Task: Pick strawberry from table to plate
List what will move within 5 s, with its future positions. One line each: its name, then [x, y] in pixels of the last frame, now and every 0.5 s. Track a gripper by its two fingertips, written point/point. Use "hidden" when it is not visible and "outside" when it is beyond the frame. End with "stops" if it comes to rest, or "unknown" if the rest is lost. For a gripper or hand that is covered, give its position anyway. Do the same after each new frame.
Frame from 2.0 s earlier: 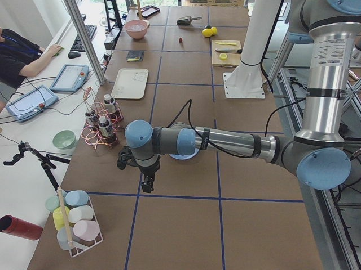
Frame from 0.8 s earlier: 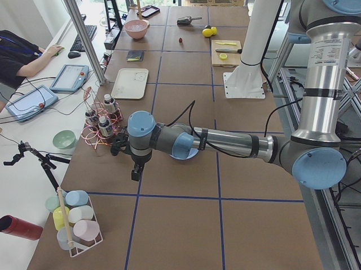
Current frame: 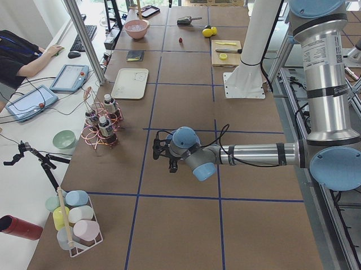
blue plate: [182, 145] [182, 145] [182, 145] [182, 145] [175, 132] [168, 117] [166, 103] [173, 87] [177, 79] [179, 81] [180, 83]
robot's left gripper: [171, 167]/[172, 150] [178, 165]/[177, 150] [181, 164]/[180, 152] [182, 162]/[182, 159] [187, 154]/[187, 153] [181, 139]/[181, 138] [167, 111]/[167, 110] [176, 91]/[176, 90] [184, 89]/[184, 88] [189, 93]/[187, 88] [188, 88]/[183, 77]
robot's right gripper: [170, 9]/[170, 6] [169, 8]/[170, 5] [169, 8]/[170, 5] [170, 8]/[170, 5] [170, 8]/[171, 5] [170, 9]/[171, 6] [171, 17]/[171, 14] [172, 26]/[173, 22] [173, 28]/[174, 25] [174, 29]/[175, 25] [175, 33]/[176, 29]

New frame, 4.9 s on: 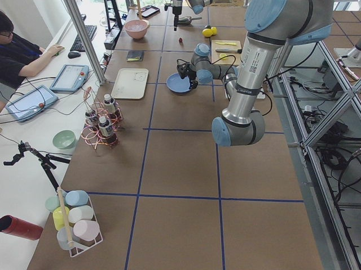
red strawberry: [180, 40] hidden hidden hidden hidden hidden hidden [171, 48] [175, 63] [180, 78] [180, 81]
robot's left gripper: [190, 89]/[185, 78] [176, 83]/[172, 71] [171, 85]/[167, 72] [169, 85]/[165, 73] [169, 86]/[165, 73] [166, 85]/[162, 73] [154, 94]/[153, 82] [145, 116]/[148, 104] [134, 138]/[141, 126] [131, 144]/[139, 132] [131, 145]/[138, 133]
robot's right gripper: [175, 32]/[176, 28] [178, 38]/[178, 33] [180, 42]/[180, 37] [180, 43]/[180, 38] [180, 42]/[180, 40] [179, 40]/[179, 39] [174, 40]/[174, 38] [170, 49]/[171, 47] [176, 68]/[176, 66] [179, 80]/[179, 77] [179, 83]/[180, 80]

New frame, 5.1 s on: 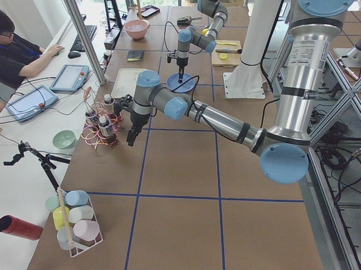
robot's left gripper: [131, 145]/[138, 133] [130, 146]/[138, 133] [130, 146]/[138, 134] [133, 150]/[140, 136] [135, 164]/[143, 149] [139, 186]/[146, 167] [148, 198]/[153, 178] [149, 200]/[155, 180] [150, 201]/[155, 180] stops
robot's right gripper: [179, 83]/[180, 80] [180, 84]/[180, 81] [180, 84]/[181, 79] [175, 67]/[176, 62] [172, 43]/[171, 36] [170, 20]/[168, 15] [173, 10]/[172, 5] [178, 8]/[177, 4] [179, 3]/[179, 0] stops

